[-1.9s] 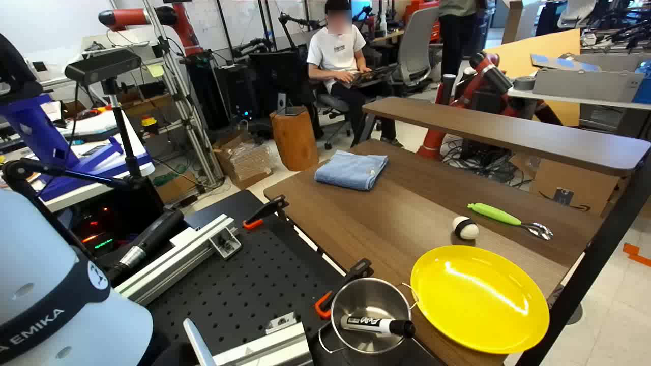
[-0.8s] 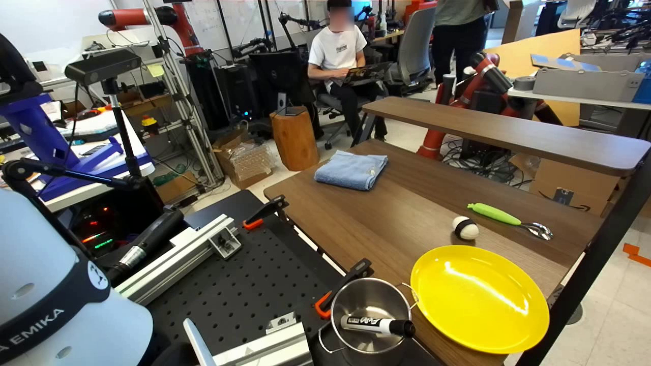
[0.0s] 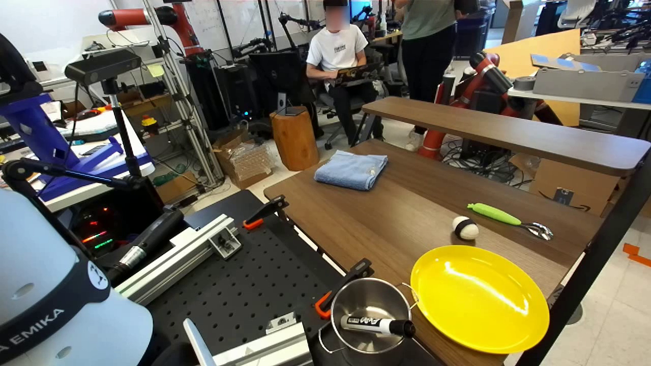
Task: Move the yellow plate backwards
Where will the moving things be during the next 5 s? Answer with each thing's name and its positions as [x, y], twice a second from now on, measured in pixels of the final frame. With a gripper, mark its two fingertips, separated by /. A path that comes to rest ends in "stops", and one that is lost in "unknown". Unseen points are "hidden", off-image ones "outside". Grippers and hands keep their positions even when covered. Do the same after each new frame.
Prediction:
gripper: outside outside outside [588, 58]/[489, 50] [631, 129]/[521, 107] outside/[546, 163] [631, 250]/[537, 213] [608, 280]/[525, 239] [592, 303]/[516, 259] [588, 323]/[515, 277] [576, 331]/[517, 292]

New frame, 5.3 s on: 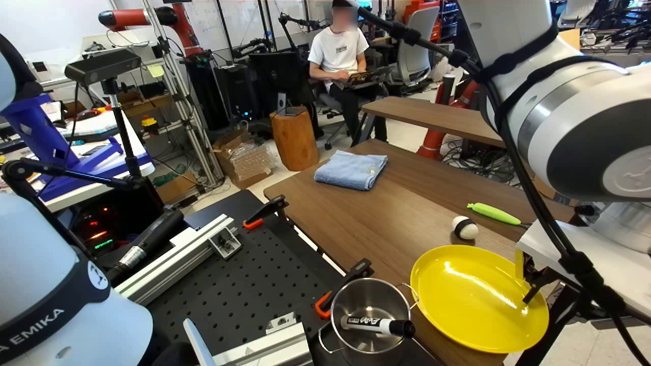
yellow plate: [479, 299] [490, 277] [494, 265] [497, 256] [471, 218] [438, 173] [403, 147] [406, 143] [414, 155] [422, 169] [428, 174]
white ball with black band: [465, 228] [473, 216] stops
gripper: [561, 322]/[528, 300] [549, 306]/[546, 304] [551, 302]/[548, 301] [561, 283]/[558, 282] [543, 235]/[540, 234] [491, 185]/[490, 184] [447, 156]/[446, 155] [444, 151]/[443, 150] [451, 167]/[450, 166] [457, 180]/[456, 180] [467, 188]/[466, 188]

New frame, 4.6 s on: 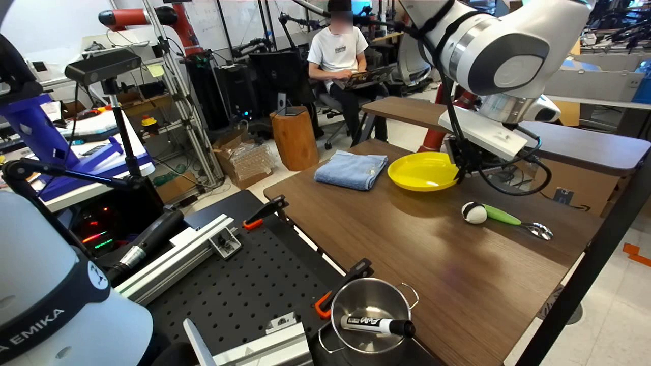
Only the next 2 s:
yellow plate: [424, 172] [429, 174] [434, 176] stops
gripper: [459, 182]/[458, 182] [468, 189]/[467, 188] [480, 194]/[468, 188] [496, 193]/[463, 178] [505, 184]/[465, 167]

